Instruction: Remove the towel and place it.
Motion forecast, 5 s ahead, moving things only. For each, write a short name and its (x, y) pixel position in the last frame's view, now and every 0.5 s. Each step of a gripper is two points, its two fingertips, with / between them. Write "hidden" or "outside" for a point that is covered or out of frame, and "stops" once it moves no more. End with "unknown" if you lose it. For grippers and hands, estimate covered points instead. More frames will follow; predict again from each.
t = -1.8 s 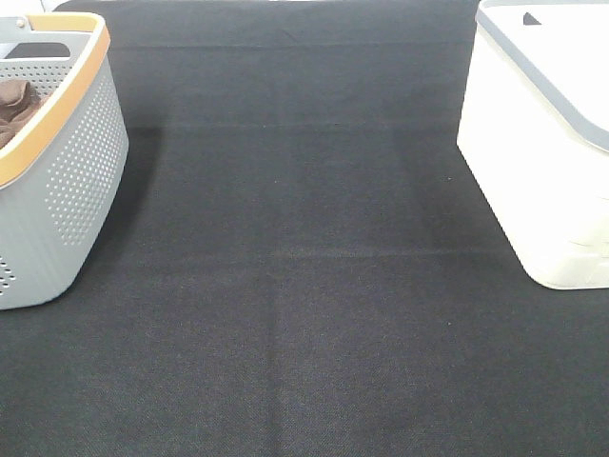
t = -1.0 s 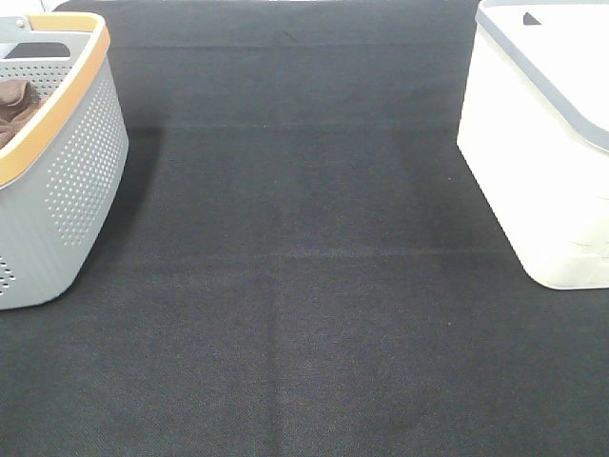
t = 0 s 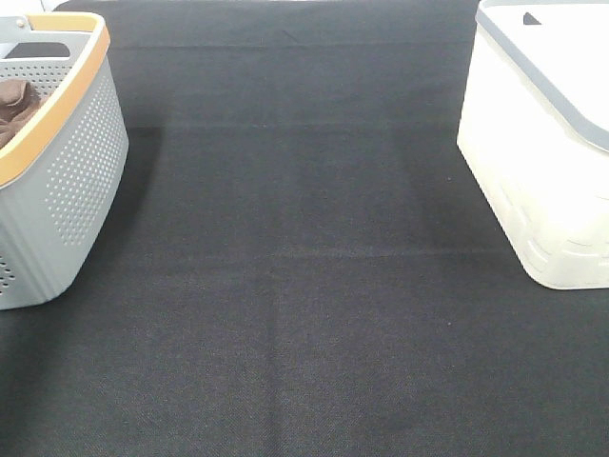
brown towel: (11, 118) (11, 118) (11, 118) (11, 118) (11, 118) (11, 118) (11, 118) (11, 118) (11, 118) (11, 118) (16, 105)
left gripper: outside outside outside outside (0, 88)/(6, 90) (0, 110)/(15, 112) outside outside (0, 109)/(4, 109) (0, 114)/(2, 114) outside

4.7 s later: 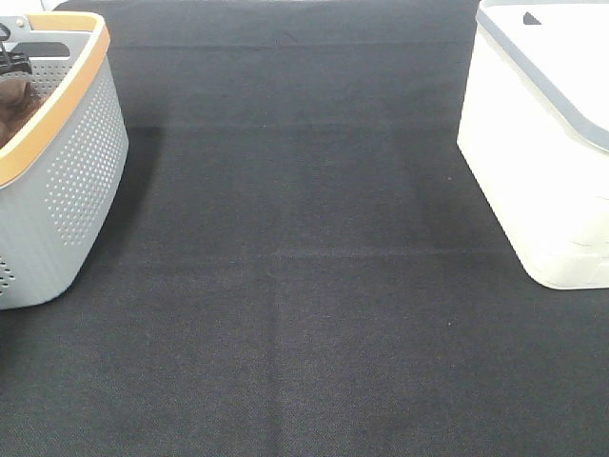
brown towel: (11, 118) (20, 93) (30, 69) (41, 45) (114, 34) (311, 59) (298, 58) (359, 79) (355, 85) (360, 84) (366, 94)
right gripper: outside outside outside outside outside outside (523, 221)/(529, 246) (365, 157)/(376, 176) (325, 140)/(340, 157) (281, 120)/(309, 138) (261, 115)/(287, 131)

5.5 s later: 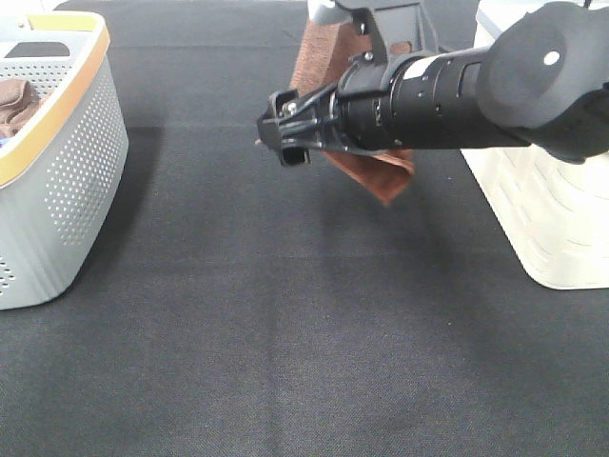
brown towel: (358, 95) (366, 101) (354, 97) (330, 97) (306, 97) (295, 89) (304, 66) (306, 65) (310, 107) (311, 160) (308, 199)
left gripper: outside outside outside outside outside outside outside outside (198, 86)/(207, 88) (191, 158)/(201, 160) (174, 227)/(183, 231)
right gripper: (259, 126)/(280, 131) (269, 104)/(288, 110) (274, 97)/(303, 103) (324, 74)/(345, 80) (374, 50)/(387, 57) (407, 34)/(415, 42) outside outside (419, 110)/(425, 109) (418, 172)/(426, 168) (429, 238)/(443, 234)

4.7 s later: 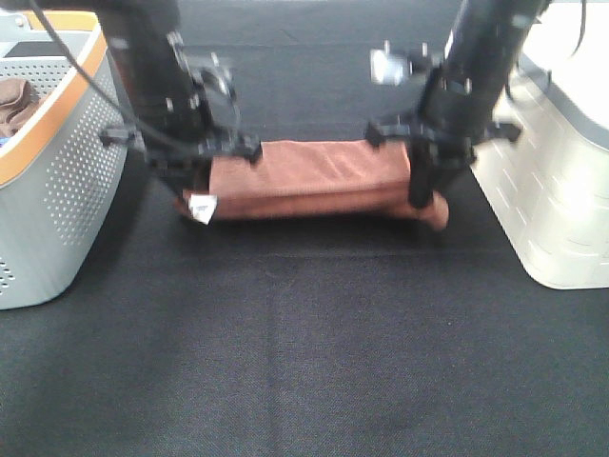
brown towel: (310, 181) (308, 208) (303, 239) (301, 253) stops
left gripper: (187, 198)/(198, 200) (167, 242)/(176, 246) (136, 261)/(169, 273) (102, 189)/(163, 211) (45, 103)/(80, 123) outside outside outside outside outside outside
right gripper: (418, 206)/(426, 202) (434, 254)/(451, 250) (426, 280)/(479, 273) (420, 225)/(501, 218) (487, 177)/(559, 172) outside outside outside outside outside outside

